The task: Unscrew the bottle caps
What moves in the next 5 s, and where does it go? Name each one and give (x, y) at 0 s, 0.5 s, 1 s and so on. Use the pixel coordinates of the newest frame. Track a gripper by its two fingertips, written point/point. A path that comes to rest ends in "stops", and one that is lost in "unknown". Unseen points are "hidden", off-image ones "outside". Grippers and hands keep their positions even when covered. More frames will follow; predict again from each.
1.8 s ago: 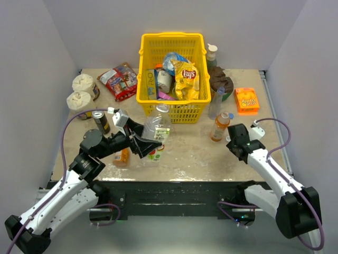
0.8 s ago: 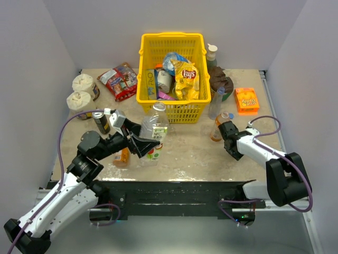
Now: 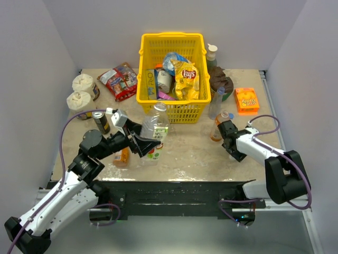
large clear juice bottle: (155, 134) (156, 134) (158, 134) (160, 134) (160, 133) (160, 133) (162, 133) (163, 136) (164, 140) (166, 141) (168, 143)
robot's left gripper: (152, 128)/(160, 140) (152, 129)/(160, 141) (154, 131)/(162, 143) (156, 130)/(164, 142) (155, 129)/(164, 139) (156, 128)/(164, 139) (156, 128)/(164, 140) (152, 133)/(162, 145) (152, 134)/(162, 147) (157, 135)/(164, 147) (162, 137)/(167, 150)
robot's right gripper: (231, 148)/(241, 157) (237, 148)/(246, 157) (249, 114)/(258, 127) (180, 80)/(192, 82) (164, 101)/(173, 97) (163, 108)/(171, 105) (162, 109)/(166, 107) (175, 119)/(181, 117) (181, 122)/(187, 119) (179, 119)/(185, 118) (176, 117)/(182, 116)

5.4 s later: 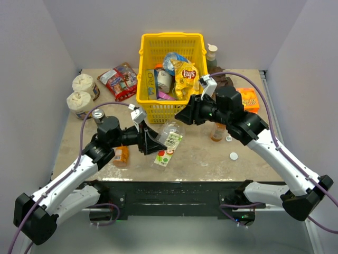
large clear juice bottle: (168, 143) (168, 143) (168, 139) (172, 140) (186, 142) (209, 147) (217, 147) (220, 149) (222, 152) stops
robot's left gripper: (163, 138)/(166, 146) (162, 137)/(166, 148) (160, 135)/(166, 145) (159, 134)/(166, 147) (149, 133)/(159, 145) (142, 131)/(155, 140) (141, 131)/(155, 140) (141, 131)/(155, 140) (140, 132)/(153, 141) (124, 138)/(143, 139) (111, 147)/(129, 143)
robot's right gripper: (176, 116)/(182, 114) (173, 115)/(182, 114) (172, 114)/(176, 114) (174, 115)/(180, 114) (189, 118)/(196, 116) (209, 127)/(217, 124) (217, 129)/(225, 127) (216, 131)/(227, 128) (214, 132)/(231, 128) (215, 122)/(235, 118) (213, 111)/(234, 106)

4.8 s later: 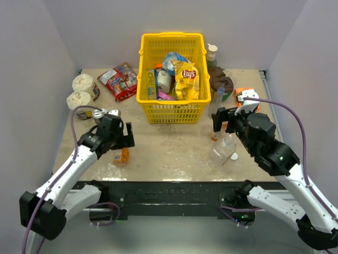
small orange bottle: (121, 156) (121, 156) (124, 155) (134, 134) (152, 110) (154, 115) (155, 119) (156, 121) (156, 126) (152, 125) (149, 124)
orange bottle cap: hidden hidden hidden hidden (152, 96) hidden hidden (156, 106) (157, 109) hidden hidden
robot's left gripper: (114, 144)/(133, 142) (112, 155)/(130, 151) (120, 161)/(133, 159) (130, 137)/(141, 136) (155, 115)/(162, 122) (158, 120)/(163, 129) (158, 121)/(163, 129) (161, 123)/(163, 132) (162, 128)/(161, 138) (156, 127)/(161, 135) (148, 128)/(156, 132)
robot's right gripper: (213, 114)/(234, 109) (211, 108)/(232, 103) (208, 105)/(228, 99) (209, 97)/(227, 94) (165, 100)/(178, 99) (149, 100)/(162, 98) (152, 104)/(159, 102) (153, 107)/(159, 104) (156, 112)/(158, 108) (159, 102)/(168, 98) (142, 109)/(156, 107)

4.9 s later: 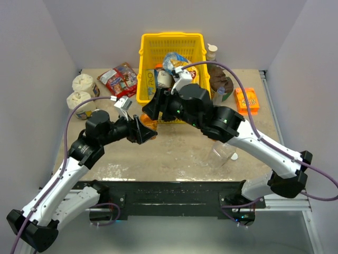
small orange bottle: (149, 124) (149, 124) (148, 124) (149, 125) (155, 128) (157, 132) (159, 133) (159, 125) (159, 120) (161, 121) (163, 123)
robot's left gripper: (148, 128)/(157, 132) (147, 128)/(156, 132) (148, 128)/(156, 133) (147, 128)/(156, 133) (158, 130)/(162, 138) (164, 136)/(164, 145) (164, 136)/(164, 145) (159, 123)/(165, 131) (157, 122)/(165, 130) (159, 124)/(167, 132) (161, 126)/(169, 135)
robot's right gripper: (144, 108)/(157, 106) (143, 110)/(156, 108) (142, 109)/(153, 108) (143, 108)/(152, 107) (155, 112)/(161, 110) (158, 118)/(162, 114) (158, 116)/(169, 109) (161, 104)/(173, 101) (154, 108)/(169, 107) (155, 106)/(166, 105) (155, 106)/(166, 105)

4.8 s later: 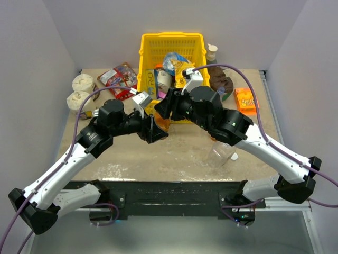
small orange bottle: (162, 122) (164, 125) (164, 126) (164, 128) (159, 128) (153, 124) (154, 123) (156, 122) stops
robot's left gripper: (160, 125)/(168, 133) (163, 128)/(170, 136) (164, 129)/(171, 138) (168, 129)/(172, 139) (165, 130)/(167, 140) (156, 125)/(161, 134) (155, 126)/(160, 135) (157, 125)/(163, 133) (157, 124)/(163, 131) stops
robot's right gripper: (155, 106)/(166, 105) (155, 107)/(165, 106) (156, 108)/(164, 106) (161, 108)/(167, 105) (171, 98)/(178, 96) (222, 83)/(230, 85) (250, 105)/(257, 110) (244, 131)/(251, 135) (243, 132)/(249, 136) (241, 130)/(247, 134) (239, 129)/(249, 135)

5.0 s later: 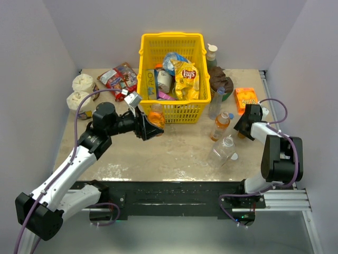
small orange bottle: (156, 120) (163, 126) (163, 130) (163, 132) (169, 130) (205, 122) (241, 114) (256, 117) (256, 123) (256, 129) (255, 130)
robot's left gripper: (157, 122)/(163, 129) (162, 128)/(168, 137) (163, 133)/(168, 142) (165, 133)/(169, 143) (164, 132)/(169, 142) (151, 123)/(162, 134) (140, 121)/(155, 129) (132, 120)/(148, 126) (130, 119)/(147, 124) stops
robot's right gripper: (239, 129)/(249, 135) (252, 107)/(263, 115) (193, 85)/(203, 84) (159, 123)/(166, 117) (157, 123)/(162, 119) (200, 73)/(209, 72) (257, 86)/(265, 90) (261, 111)/(268, 115) (261, 117)/(268, 121) (260, 119)/(267, 122) (259, 120)/(267, 124)

